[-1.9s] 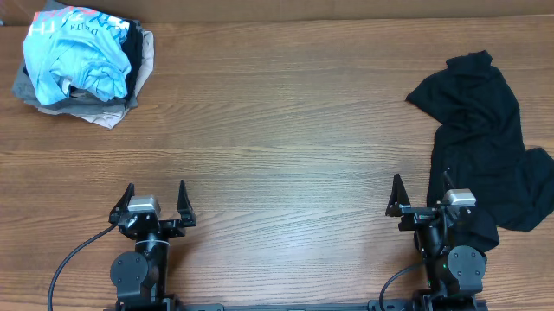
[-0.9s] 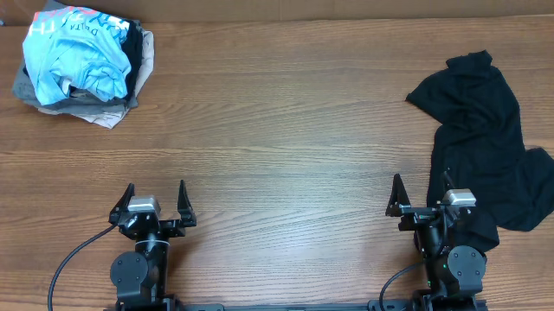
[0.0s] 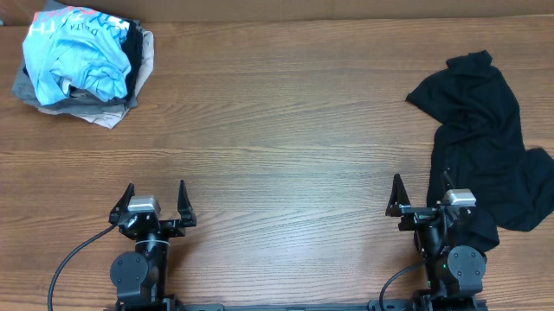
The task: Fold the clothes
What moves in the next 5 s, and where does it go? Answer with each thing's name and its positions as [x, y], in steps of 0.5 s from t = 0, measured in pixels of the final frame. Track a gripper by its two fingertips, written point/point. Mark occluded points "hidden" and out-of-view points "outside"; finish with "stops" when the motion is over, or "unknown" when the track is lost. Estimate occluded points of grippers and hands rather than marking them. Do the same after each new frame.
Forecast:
robot's left gripper: [134, 186]/[181, 182] [134, 186]/[181, 182] [134, 186]/[181, 182] [134, 185]/[181, 181] [116, 171]/[169, 167] [119, 110]/[171, 109] [143, 104]/[186, 102] [160, 107]/[198, 105] [173, 96]/[212, 97] [172, 95]/[211, 98] [176, 90]/[198, 93]
robot's right gripper: [397, 175]/[442, 174] [397, 175]/[442, 174] [397, 175]/[442, 174] [399, 174]/[444, 173] [418, 169]/[470, 168] [434, 132]/[493, 134] [419, 122]/[468, 133] [478, 136]/[512, 168] [537, 166]/[552, 200] [540, 189]/outside [531, 202]/[531, 202]

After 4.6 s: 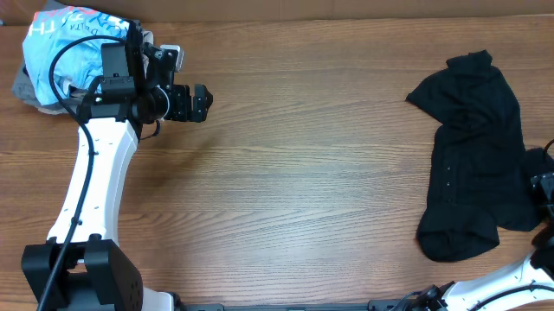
black shirt: [480, 158] [477, 155] [464, 138] [328, 127] [290, 149] [290, 149] [290, 149] [290, 149] [290, 148] [289, 148] [279, 141]
robot's left gripper: [172, 95]/[211, 98] [172, 84]/[195, 86] [127, 34]/[166, 37] [82, 43]/[129, 41] [78, 44]/[127, 41] [228, 25]/[264, 43] [291, 48]/[318, 71] [293, 60]/[318, 81] [291, 63]/[308, 76] [287, 67]/[287, 67] [243, 22]/[243, 22]
robot's right gripper: [537, 192]/[552, 224] [529, 197]/[529, 197] [467, 91]/[467, 91] [249, 123]/[252, 122] [236, 150]/[269, 145] [362, 104]/[397, 122] [390, 105]/[425, 125] [390, 105]/[425, 124] [391, 98]/[425, 117] [393, 97]/[423, 113] [361, 125]/[390, 136]

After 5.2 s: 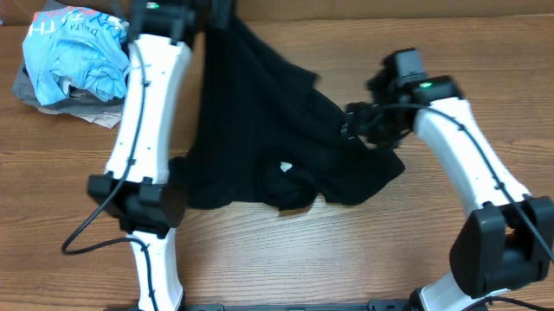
black shirt: [272, 136] [266, 138] [269, 136] [320, 123] [332, 117] [331, 117] [331, 117] [329, 115] [336, 103] [417, 106] [499, 142]
robot's left gripper: outside [191, 6]/[191, 6] [187, 27]/[187, 27] [195, 44]/[195, 44] [194, 35]/[195, 35] [194, 35]/[194, 35] [193, 35]/[193, 35] [193, 35]/[193, 35] [152, 13]/[153, 13] [128, 0]/[128, 0] [154, 18]/[159, 18]
robot's right gripper: [332, 134]/[361, 140] [295, 175]/[325, 170] [346, 165]/[346, 165] [444, 109]/[457, 117] [358, 116]/[379, 121] [284, 163]/[306, 158] [276, 189]/[299, 178] [298, 182]/[298, 182] [421, 73]/[421, 73] [552, 38]/[552, 38] [537, 43]/[538, 43]

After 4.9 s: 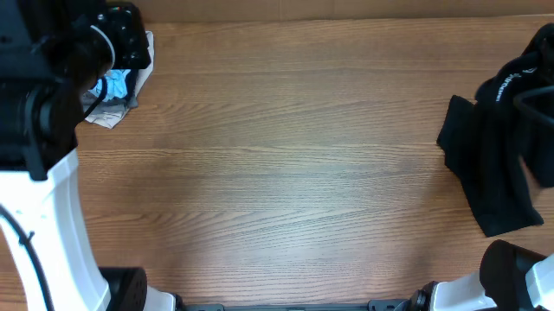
black shirt: [504, 143] [487, 139] [471, 136] [470, 136] [470, 136] [448, 125] [368, 88] [317, 70] [304, 93] [304, 101] [317, 107]
robot's left gripper: [135, 15]/[140, 15] [241, 34]/[251, 37] [354, 105]/[364, 113] [406, 128]/[418, 144] [441, 125]/[453, 151] [398, 117]/[399, 117] [301, 28]/[301, 28] [258, 31]/[258, 31] [263, 63]/[264, 63] [268, 71]/[269, 71] [279, 72]/[279, 72]
robot's right gripper: [543, 40]/[543, 40] [530, 51]/[531, 51] [531, 54]/[531, 54] [531, 54]/[531, 54] [531, 54]/[532, 54] [530, 56]/[531, 56] [513, 52]/[513, 52] [467, 60]/[467, 60] [442, 81]/[442, 81] [442, 89]/[442, 89] [468, 94]/[468, 94]

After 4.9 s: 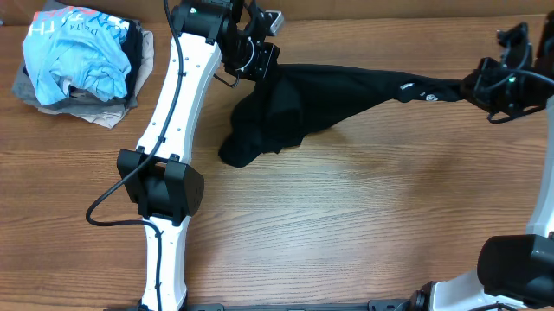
black shirt: [310, 104] [359, 126] [357, 137] [357, 139] [357, 139] [357, 139] [357, 139] [357, 139] [357, 139] [354, 132] [349, 116]
robot's left gripper: [277, 73]/[277, 73] [251, 49]/[269, 52] [234, 55]/[256, 59] [204, 50]/[224, 51] [269, 67]/[287, 73] [293, 77]/[313, 87] [308, 87]/[320, 94] [307, 84]/[314, 88] [302, 88]/[312, 94] [304, 72]/[304, 72] [251, 36]/[251, 36]
robot's right gripper: [462, 94]/[462, 94] [519, 95]/[526, 101] [445, 85]/[469, 96] [368, 162]/[391, 169] [360, 190]/[380, 198] [361, 186]/[378, 192] [361, 184]/[378, 191] [362, 182]/[377, 188] [362, 181]/[377, 187] [374, 187]/[374, 187] [440, 159]/[440, 159]

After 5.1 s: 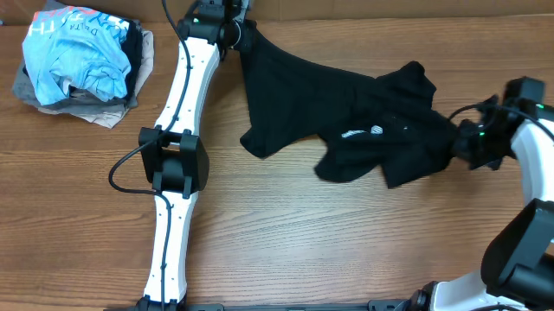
black shirt: [348, 112] [358, 110] [362, 111] [362, 111] [362, 111] [362, 111] [365, 111] [373, 110] [382, 110] [369, 111] [364, 111]
robot's left gripper: [247, 33]/[247, 33] [217, 29]/[245, 32] [187, 50]/[221, 54] [203, 67]/[233, 69] [237, 127]/[261, 135] [252, 147]/[275, 163] [270, 148]/[270, 148] [273, 107]/[273, 107] [260, 66]/[260, 66] [225, 52]/[225, 52] [217, 64]/[218, 64]
robot's right gripper: [453, 152]/[453, 152] [479, 121]/[481, 122] [471, 86]/[503, 113] [459, 113]/[493, 140] [413, 144]/[450, 166] [393, 152]/[428, 172] [391, 156]/[421, 175] [367, 161]/[395, 175] [368, 170]/[391, 182] [397, 197]/[398, 198] [427, 153]/[431, 155]

